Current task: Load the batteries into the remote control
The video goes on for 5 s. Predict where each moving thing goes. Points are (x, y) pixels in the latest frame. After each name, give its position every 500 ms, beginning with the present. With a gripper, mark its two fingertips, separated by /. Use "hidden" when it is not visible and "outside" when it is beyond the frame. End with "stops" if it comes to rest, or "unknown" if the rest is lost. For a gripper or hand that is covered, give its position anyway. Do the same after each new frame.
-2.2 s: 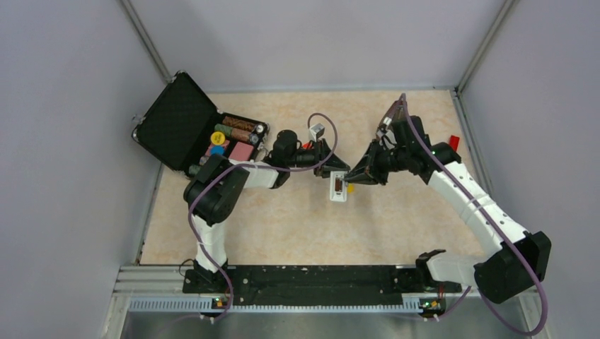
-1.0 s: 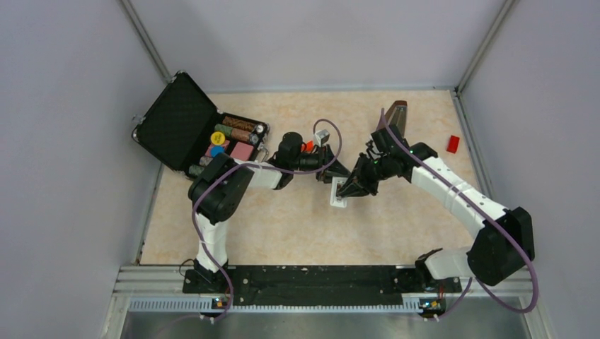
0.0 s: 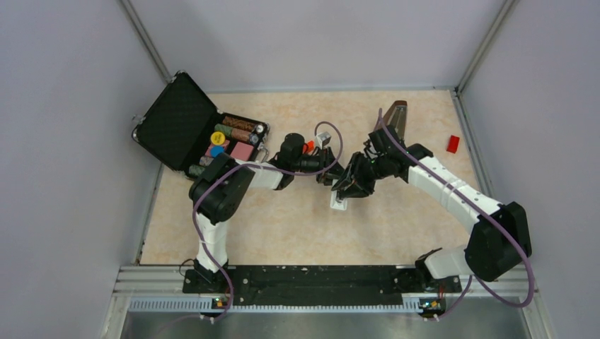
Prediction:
robot's left gripper: (351, 180)/(352, 177) (351, 179)/(352, 176) (352, 175)/(354, 171) (353, 173)/(354, 169) (353, 169)/(354, 165) stops
robot's right gripper: (333, 190)/(340, 196) (334, 184)/(349, 195) (335, 190)/(353, 192) (332, 191)/(346, 193) (336, 188)/(344, 192) (336, 183)/(343, 188) (334, 178)/(343, 185) (337, 188)/(345, 190) (336, 190)/(345, 192) (335, 189)/(343, 195) (334, 191)/(340, 198)

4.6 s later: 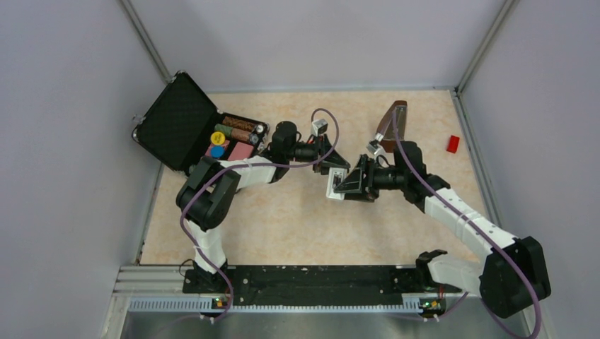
white remote control: (337, 182) (336, 184) (335, 180) (335, 178) (329, 174) (321, 170) (318, 163) (316, 160) (317, 168) (319, 177) (321, 182)
robot's left gripper: (349, 169)/(351, 166) (348, 168)/(349, 166) (346, 165)/(348, 164) (344, 157)/(346, 157) (340, 158)/(342, 158) (329, 149)/(331, 148) (322, 141)/(324, 140) (318, 135)/(319, 134) (314, 143)/(317, 143) (311, 152)/(312, 153) (312, 165)/(314, 166)
robot's right gripper: (335, 189)/(343, 195) (334, 191)/(340, 199) (334, 190)/(338, 199) (335, 182)/(338, 192) (335, 174)/(340, 192) (336, 157)/(344, 167) (313, 162)/(324, 162) (311, 159)/(312, 159) (312, 169)/(312, 169) (316, 181)/(316, 181) (318, 187)/(318, 187)

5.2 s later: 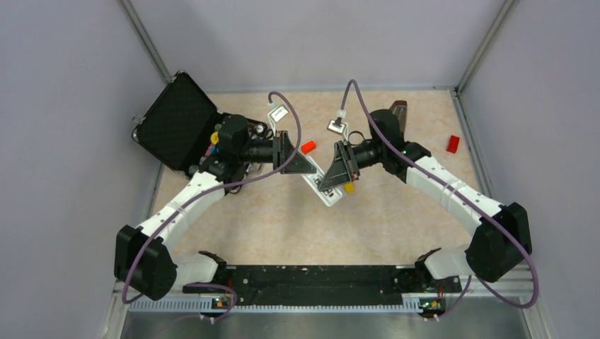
white remote control: (322, 183) (321, 178) (321, 158) (317, 143) (316, 140) (315, 140) (311, 141) (295, 145) (281, 153) (278, 162) (276, 164)
robot's left gripper: (315, 168)/(316, 169) (318, 168)/(319, 168) (313, 147)/(314, 146) (307, 133)/(308, 132) (304, 133)/(305, 131) (304, 135)/(305, 133) (303, 134)/(304, 132) (292, 136)/(294, 134) (267, 149)/(269, 146) (265, 159)/(267, 156) (263, 158)/(265, 155)
robot's right gripper: (319, 188)/(319, 188) (316, 183)/(317, 183) (317, 160)/(323, 161) (326, 131)/(330, 141) (320, 128)/(323, 136) (317, 138)/(321, 141) (317, 137)/(321, 140) (324, 137)/(334, 147) (330, 175)/(338, 178) (331, 177)/(337, 180) (333, 183)/(336, 185)

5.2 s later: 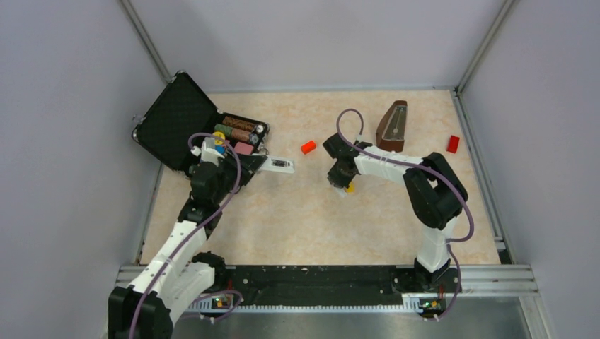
white remote control: (276, 165) (279, 164) (284, 163) (289, 154) (294, 142) stops
white battery cover: (339, 190) (332, 174) (323, 155) (312, 135) (300, 122) (291, 126) (288, 128) (286, 129) stops
robot's left gripper: (262, 159)/(265, 156) (262, 159)/(264, 156) (267, 162)/(269, 159) (280, 146)/(280, 142) (284, 133)/(283, 129) stops
robot's right gripper: (333, 184)/(335, 185) (332, 184)/(333, 184) (326, 155)/(326, 155) (310, 130)/(310, 130) (298, 118)/(298, 118) (289, 124)/(289, 124) (285, 127)/(285, 127) stops

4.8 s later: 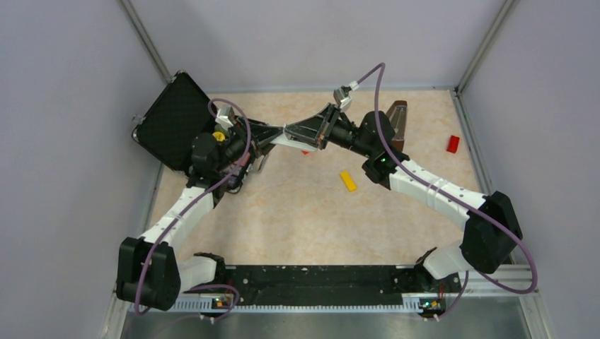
white battery cover: (287, 131) (289, 135) (294, 136) (294, 136) (296, 135) (297, 135) (299, 138) stops
robot's right gripper: (285, 128)/(285, 128) (288, 131)/(288, 132) (296, 132)/(296, 132) (299, 132)/(299, 132) (304, 135)/(304, 137) (308, 137)/(309, 140) (311, 139)/(312, 142) (311, 143)/(313, 146) (313, 142)/(322, 155) (310, 138)/(318, 148) (310, 139)/(315, 146)

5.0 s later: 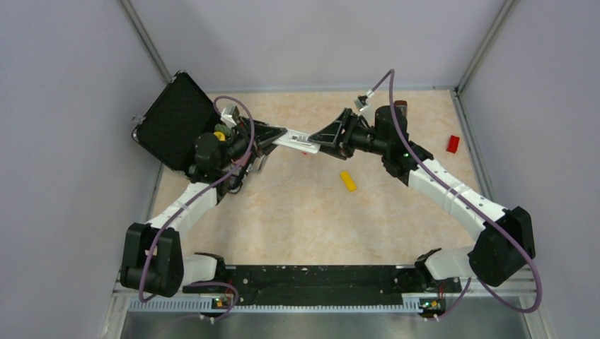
robot's right gripper: (310, 139)/(316, 146) (310, 140)/(313, 144) (306, 140)/(311, 143) (310, 139)/(315, 143) (305, 138)/(315, 144) (303, 140)/(314, 147) (301, 138)/(305, 141) (300, 140)/(306, 144) (294, 143)/(301, 145) (291, 144)/(295, 144) (288, 142)/(291, 143)

